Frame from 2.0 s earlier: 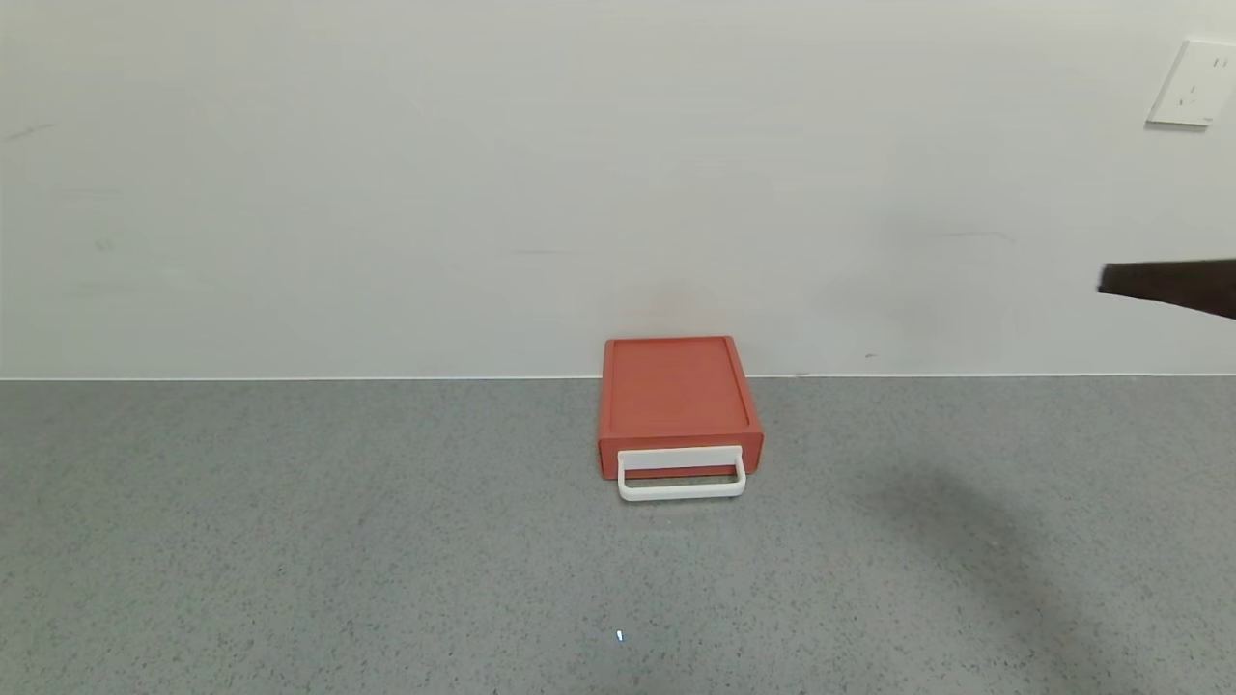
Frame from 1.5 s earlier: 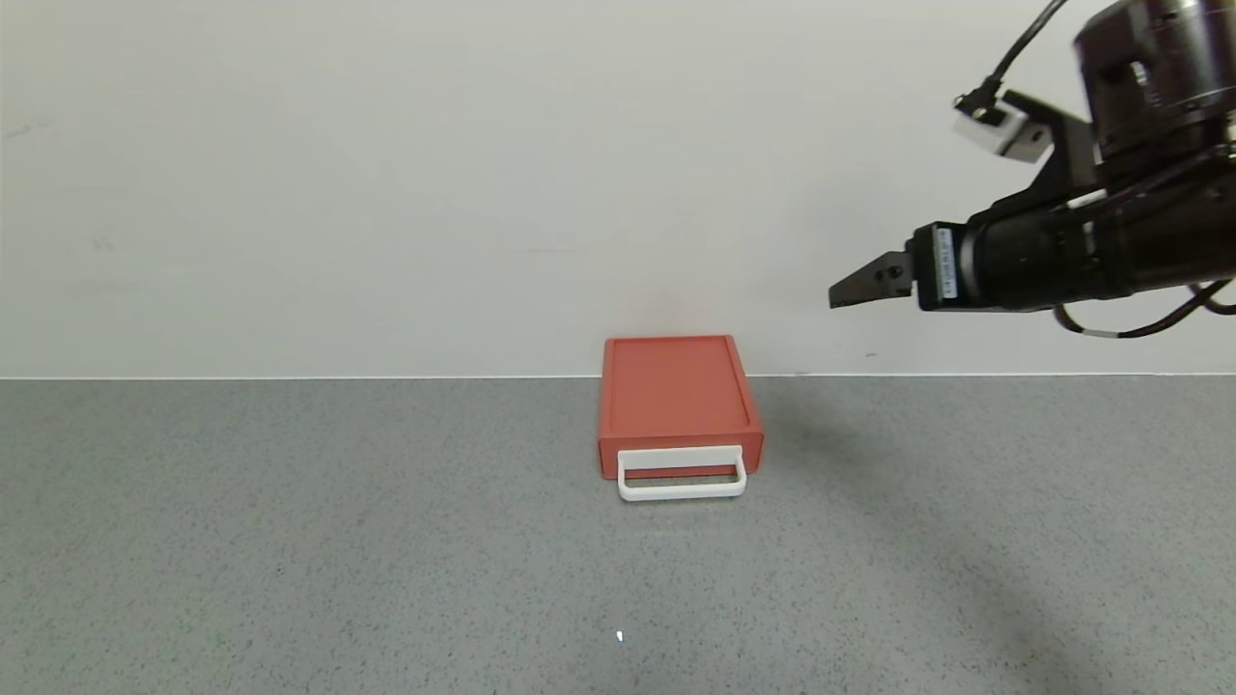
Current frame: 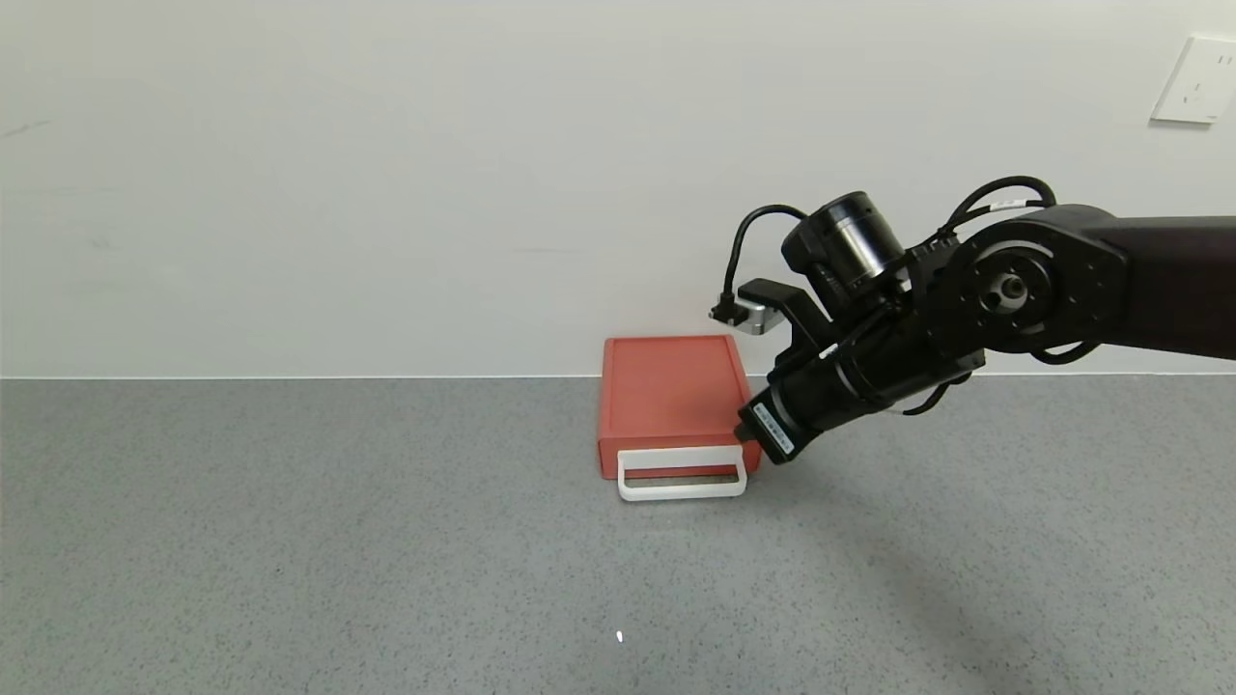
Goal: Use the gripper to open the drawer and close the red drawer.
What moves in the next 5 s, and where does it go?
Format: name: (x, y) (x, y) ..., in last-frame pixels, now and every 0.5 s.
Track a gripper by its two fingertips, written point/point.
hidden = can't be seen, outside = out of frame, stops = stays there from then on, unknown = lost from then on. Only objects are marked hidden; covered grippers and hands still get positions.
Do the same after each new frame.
red drawer with white handle: (680, 417) (680, 417) (680, 417) (680, 417) (680, 417) (680, 417) (680, 417) (680, 417) (680, 420) (681, 432) (683, 450)
robot's right gripper: (738, 439)/(742, 435) (706, 456)/(710, 453) (681, 457)/(685, 456) (688, 466)/(693, 465) (695, 469)/(699, 468) (719, 467)/(724, 466) (719, 465)/(723, 464) (703, 467)/(707, 466) (697, 479)/(702, 478) (701, 501)/(705, 500) (703, 529)/(708, 528)

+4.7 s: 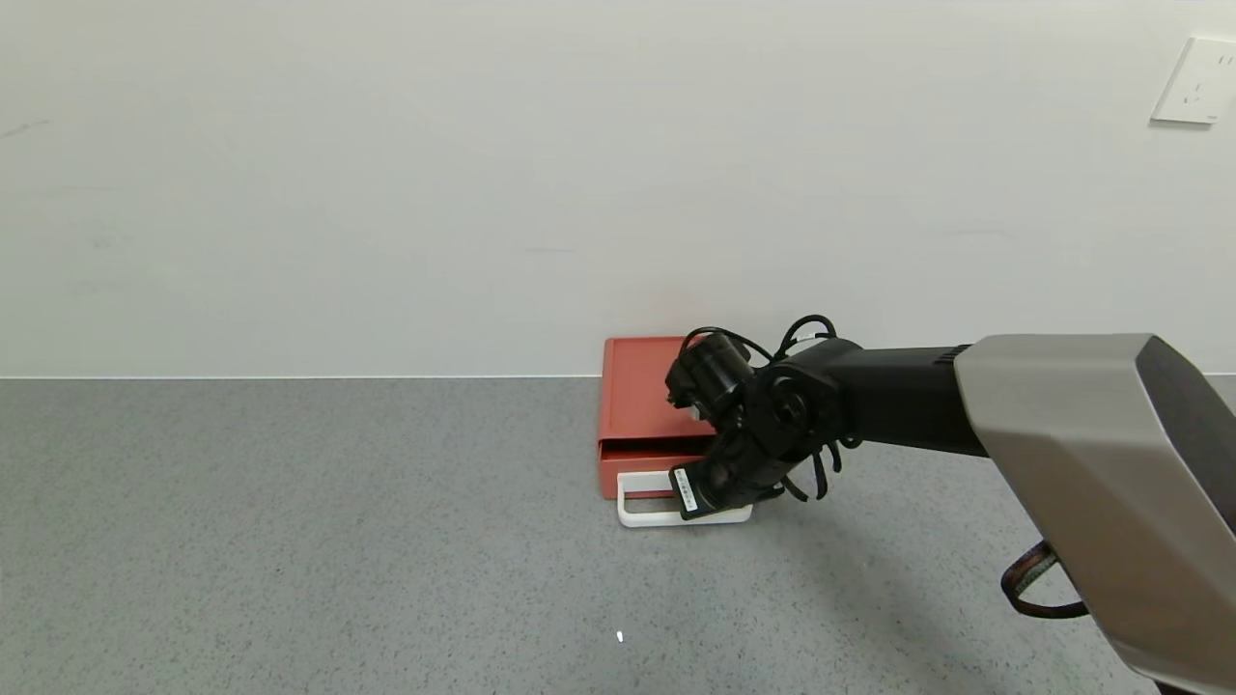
red drawer with white handle: (682, 436) (683, 457) (685, 478) (686, 495) (686, 500) stops
robot's right gripper: (701, 511)/(706, 510) (704, 536)/(709, 535) (704, 558)/(709, 557) (709, 588)/(715, 587) (713, 595)/(718, 593) (720, 572)/(726, 571) (757, 575)/(763, 572) (849, 562)/(855, 559) (870, 549)/(876, 546) (813, 535)/(819, 533) (745, 539)/(751, 538)

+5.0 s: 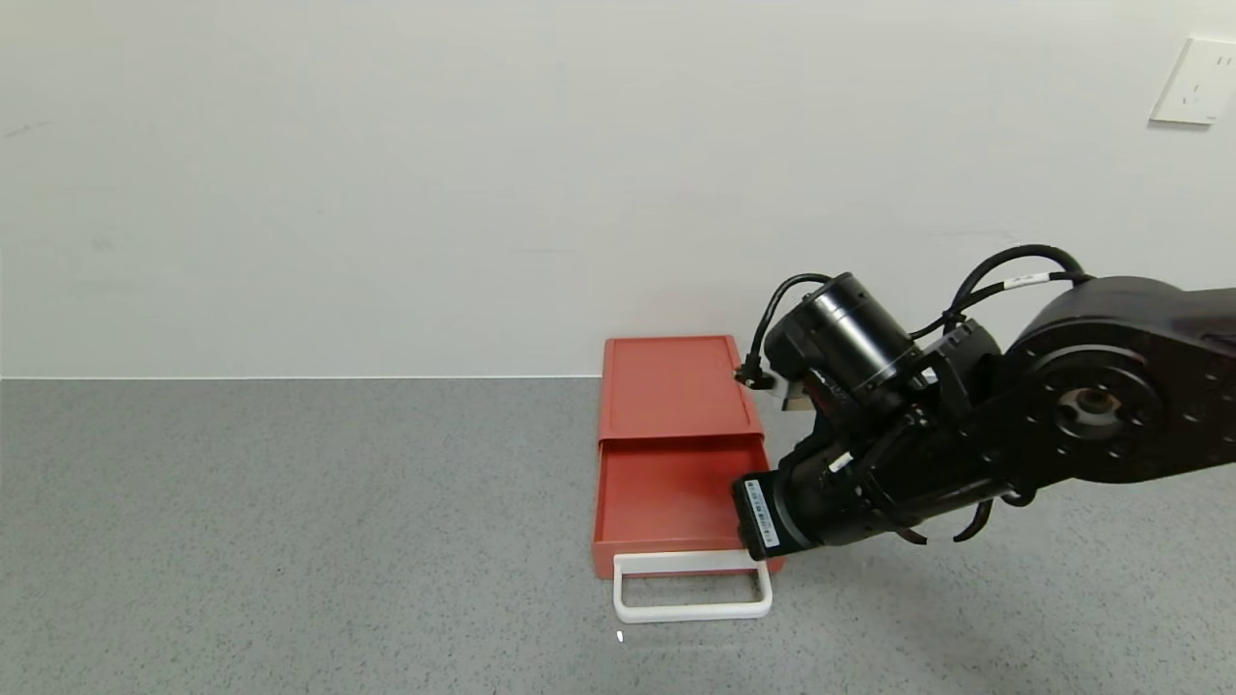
red drawer with white handle: (688, 508) (688, 508) (688, 508) (688, 508) (688, 508) (687, 506) (684, 502) (685, 482) (682, 464) (682, 445) (681, 432)
robot's right gripper: (745, 539)/(751, 538) (729, 558)/(735, 557) (716, 572)/(721, 570) (704, 581)/(709, 580) (695, 578)/(700, 577) (691, 575)/(696, 574) (690, 561)/(695, 560) (689, 536)/(694, 535) (685, 512)/(690, 511) (680, 492)/(685, 491) (679, 474)/(684, 474)

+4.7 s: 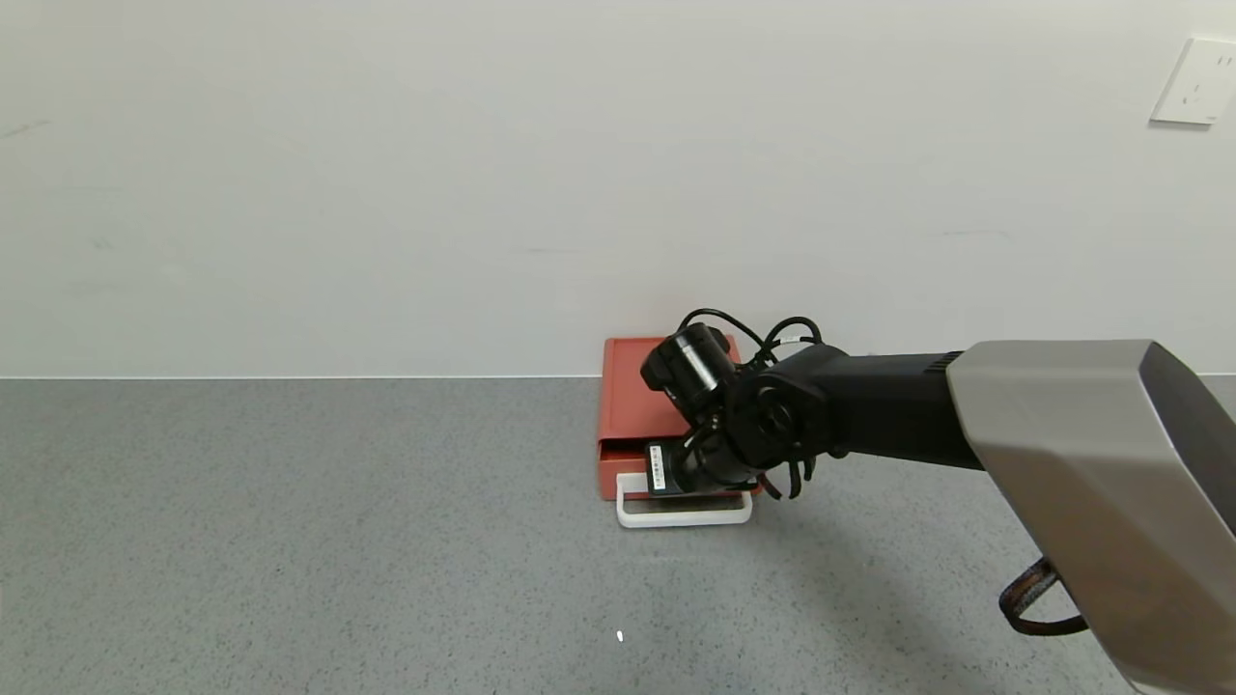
robot's right gripper: (677, 482)/(682, 482) (680, 471)/(684, 470) (676, 460)/(680, 459) (680, 458)/(684, 458) (691, 449)/(696, 448) (821, 393)/(827, 391) (956, 393)/(961, 390) (1036, 467)/(1082, 442) (1182, 525)/outside outside outside

